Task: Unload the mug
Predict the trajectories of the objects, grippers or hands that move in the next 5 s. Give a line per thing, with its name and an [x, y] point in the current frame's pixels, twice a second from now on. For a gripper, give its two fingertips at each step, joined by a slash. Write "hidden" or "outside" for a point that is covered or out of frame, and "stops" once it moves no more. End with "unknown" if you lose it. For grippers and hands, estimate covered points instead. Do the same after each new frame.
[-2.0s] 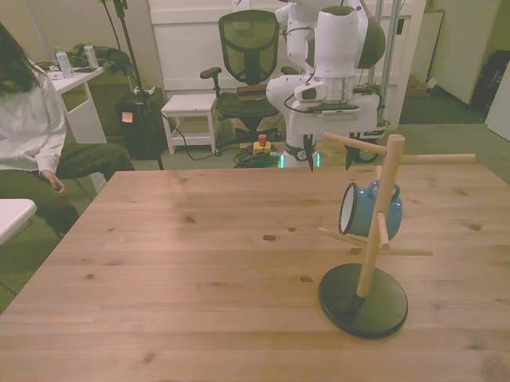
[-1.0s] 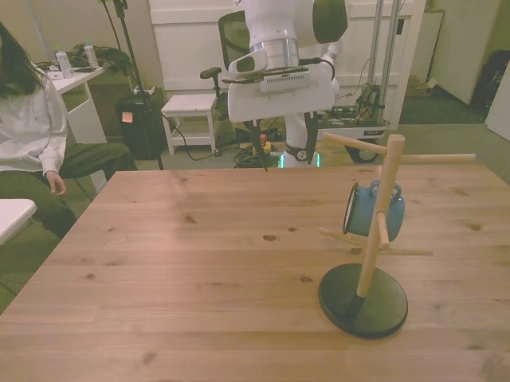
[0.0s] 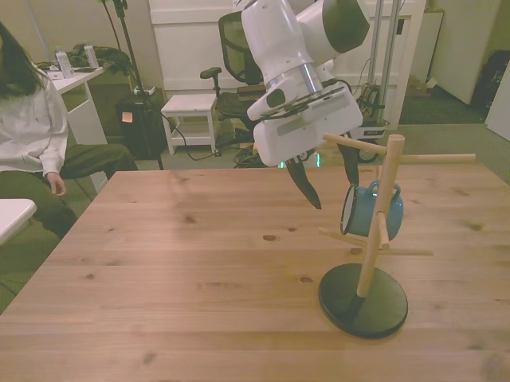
blue enamel mug: [372, 211] [374, 211] [373, 211] [372, 211] [375, 212] [369, 210] [364, 208] [365, 207] [374, 205] [384, 199] [395, 192]
wooden mug tree with black base: [376, 240] [376, 240] [376, 240] [376, 240] [377, 241] [375, 243] [374, 244] [377, 244] [383, 244] [389, 243] [393, 241]
gripper: [320, 203]/[354, 184] [356, 218]/[385, 193] [362, 222]/[386, 195] [362, 217]/[382, 194] [366, 210]/[377, 197] [368, 202]/[370, 200] [368, 197]/[368, 197] [372, 190]/[372, 190] [385, 187]/[385, 187] [393, 183]/[393, 183] [404, 175]/[404, 175]

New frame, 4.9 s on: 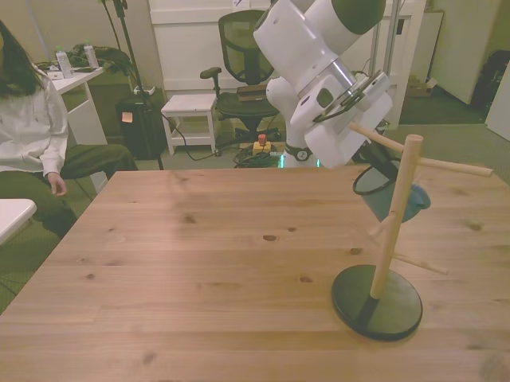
blue enamel mug: [391, 192] [410, 193] [424, 191] [439, 189] [443, 192] [439, 192] [418, 187] [411, 182] [403, 165] [340, 151] [269, 160]
wooden mug tree with black base: [391, 241] [400, 239] [404, 238] [407, 238] [405, 234] [400, 229] [399, 220] stops
gripper: [400, 176]/[400, 176] [416, 176]/[416, 176] [425, 175]/[425, 175] [442, 171]/[442, 171] [446, 173]/[446, 173] [446, 176]/[446, 176] [425, 172]/[425, 172] [416, 166]/[416, 166] [413, 154]/[413, 154] [360, 136]/[360, 136] [283, 149]/[283, 149]

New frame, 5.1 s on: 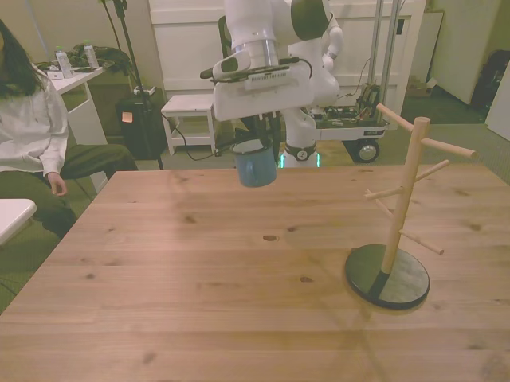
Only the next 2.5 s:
blue enamel mug: [255, 162] [241, 190] [227, 218] [223, 226] stops
gripper: [276, 157]/[276, 157] [249, 205]/[249, 205] [245, 219]/[245, 219] [245, 220]/[245, 220] [243, 213]/[244, 212] [279, 161]/[309, 156]

